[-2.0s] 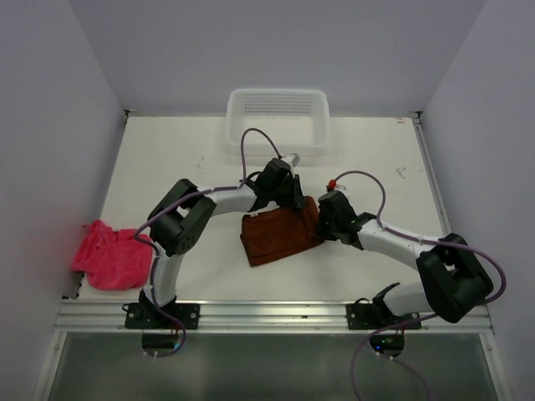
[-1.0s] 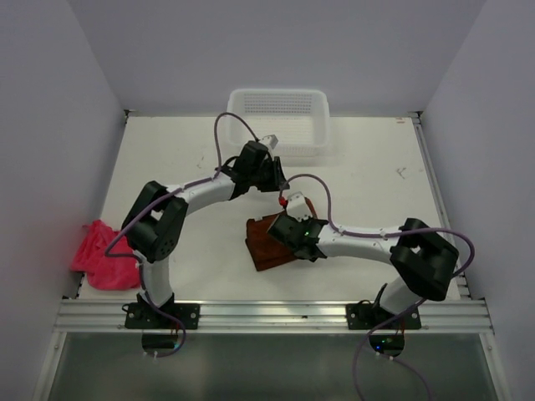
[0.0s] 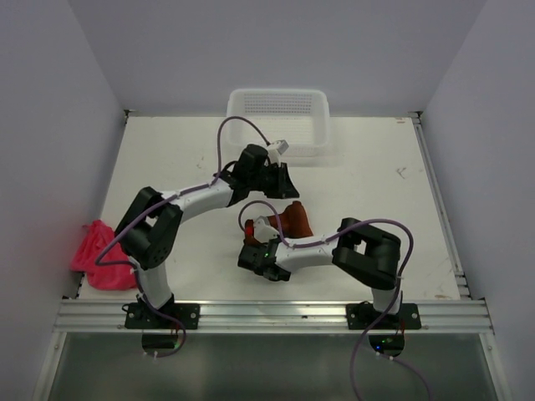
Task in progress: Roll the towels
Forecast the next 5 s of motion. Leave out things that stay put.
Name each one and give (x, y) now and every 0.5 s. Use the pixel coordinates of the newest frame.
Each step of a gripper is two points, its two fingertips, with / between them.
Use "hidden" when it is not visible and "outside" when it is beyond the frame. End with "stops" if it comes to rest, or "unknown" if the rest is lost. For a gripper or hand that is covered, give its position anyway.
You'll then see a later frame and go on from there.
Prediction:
brown towel: (279, 237) (279, 237) (280, 239) (281, 243) (283, 245) (283, 245) (282, 245) (281, 246) (277, 247) (277, 249) (276, 251)
robot's left gripper: (297, 195)/(299, 195) (304, 212)/(305, 212) (299, 225)/(300, 225) (301, 226)/(302, 226) (298, 226)/(298, 226) (298, 225)/(298, 225) (298, 225)/(298, 225) (296, 225)/(297, 225) (292, 202)/(293, 202) (288, 204)/(289, 204) (291, 210)/(292, 210)
robot's right gripper: (300, 242)/(302, 240) (300, 242)/(301, 240) (302, 242)/(304, 240) (307, 249)/(313, 243) (291, 236)/(306, 230) (307, 228)/(324, 227) (302, 244)/(319, 245) (308, 244)/(311, 244) (305, 240)/(306, 240) (305, 246)/(306, 245) (296, 253)/(297, 252)

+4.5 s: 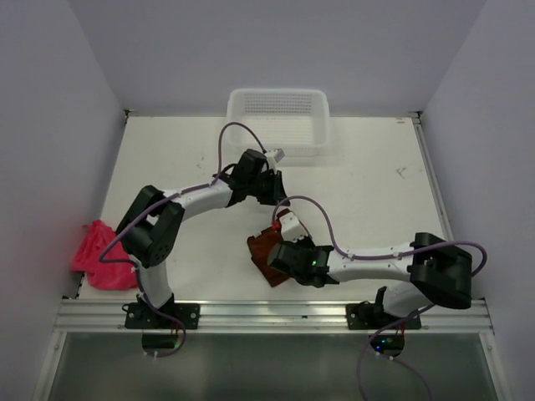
brown towel: (278, 249) (276, 251) (275, 253) (276, 255) (276, 256) (275, 256) stops
robot's left gripper: (288, 203)/(289, 203) (290, 209)/(292, 209) (290, 238)/(291, 238) (286, 246)/(287, 246) (287, 247)/(287, 247) (287, 247)/(287, 247) (286, 247)/(286, 247) (280, 233)/(280, 233) (274, 223)/(274, 223) (265, 211)/(265, 211) (259, 210)/(260, 210)
robot's right gripper: (305, 245)/(306, 244) (297, 252)/(297, 252) (295, 256)/(295, 255) (294, 257)/(297, 254) (287, 257)/(299, 249) (295, 246)/(312, 243) (292, 263)/(306, 261) (291, 261)/(296, 261) (294, 259)/(298, 258) (291, 260)/(294, 258) (275, 269)/(277, 267)

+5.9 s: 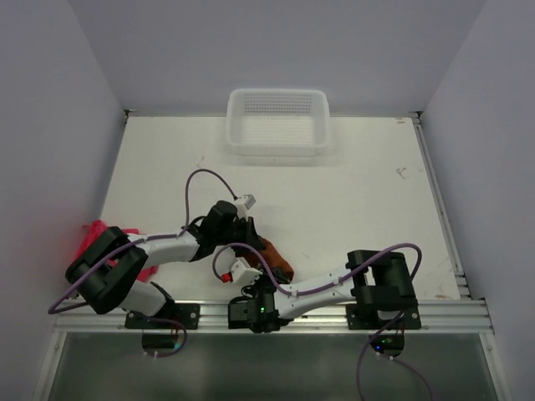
brown towel: (266, 262) (267, 263) (267, 265) (267, 265) (266, 265) (262, 265) (259, 267) (257, 270) (254, 274) (253, 278) (253, 279)
robot's left gripper: (264, 247)/(264, 247) (268, 244)/(268, 244) (269, 243)/(269, 243) (269, 243)/(269, 243) (266, 244)/(266, 244) (266, 244)/(266, 244) (259, 232)/(260, 232) (253, 228)/(254, 228) (243, 255)/(243, 255) stops
robot's right gripper: (272, 273)/(278, 267) (267, 276)/(290, 258) (279, 265)/(305, 253) (286, 256)/(311, 249) (279, 263)/(295, 260) (280, 272)/(281, 272) (276, 270)/(277, 270) (267, 278)/(267, 277) (262, 283)/(262, 282) (262, 283)/(269, 276) (260, 282)/(276, 269)

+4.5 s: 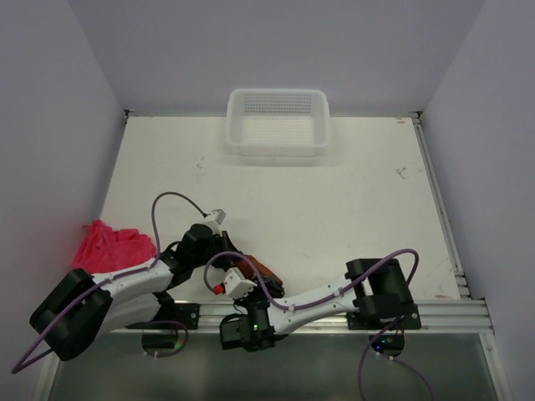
brown towel: (253, 278) (253, 279) (252, 280) (252, 280) (253, 278) (259, 262) (264, 246) (260, 148) (288, 120) (297, 122) (298, 128)
robot's left gripper: (244, 257)/(244, 257) (244, 256)/(244, 256) (244, 256)/(244, 256) (244, 257)/(244, 257) (243, 256)/(243, 256) (243, 257)/(243, 257) (235, 226)/(237, 226) (227, 193)/(230, 192) (219, 193)/(224, 192) (220, 198)/(225, 197) (222, 199)/(227, 199)
robot's right gripper: (262, 283)/(271, 275) (261, 282)/(277, 268) (254, 265)/(273, 257) (245, 276)/(262, 270) (242, 285)/(258, 279) (248, 284)/(251, 282) (266, 257)/(270, 254) (258, 152)/(263, 150) (290, 112)/(294, 112) (291, 134)/(295, 135) (292, 136)/(304, 137)

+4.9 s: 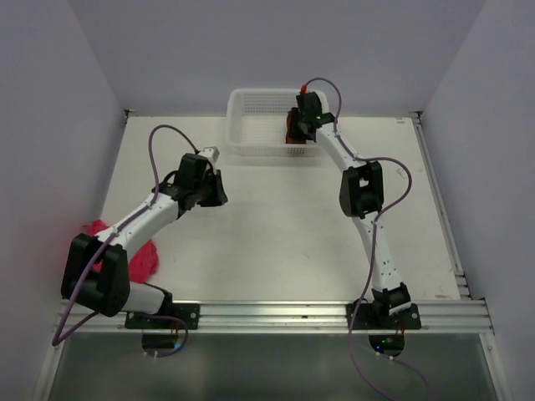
pink towel: (115, 256) (115, 256) (115, 256) (115, 256) (115, 256) (115, 256) (119, 254) (128, 249) (173, 235) (241, 217) (243, 217)
robot's left gripper: (222, 199)/(226, 199) (223, 200)/(227, 200) (224, 200)/(228, 200) (222, 198)/(228, 198) (189, 192)/(207, 189) (132, 226)/(154, 210) (123, 249)/(143, 229) (143, 244)/(143, 244) (209, 208)/(209, 208) (261, 217)/(277, 217) (221, 194)/(246, 191)
robot's right gripper: (292, 135)/(302, 136) (289, 137)/(307, 138) (290, 135)/(311, 136) (293, 122)/(316, 123) (296, 94)/(323, 95) (275, 143)/(302, 140) (288, 176)/(312, 175) (294, 189)/(319, 187) (301, 189)/(327, 186) (317, 185)/(334, 186) (310, 186)/(319, 187)

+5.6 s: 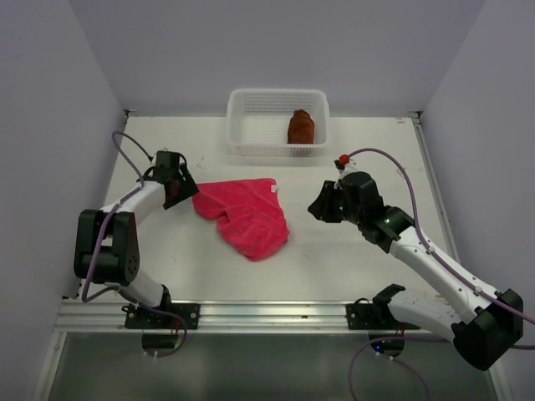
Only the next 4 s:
pink towel: (245, 216) (245, 216) (245, 216) (246, 216) (239, 215) (234, 214) (233, 214) (232, 212) (247, 191)
robot's left gripper: (176, 201)/(194, 192) (184, 192)/(197, 185) (189, 189)/(196, 186) (197, 187)/(197, 187) (196, 185)/(196, 185) (183, 167)/(183, 167) (183, 170)/(183, 170) (171, 154)/(171, 154) (154, 133)/(154, 133)
robot's right gripper: (309, 208)/(314, 208) (311, 213)/(315, 213) (311, 215)/(315, 215) (312, 217)/(316, 217) (301, 223)/(309, 222) (282, 227)/(296, 226) (264, 229)/(276, 228) (279, 229)/(280, 229) (298, 174)/(299, 174)

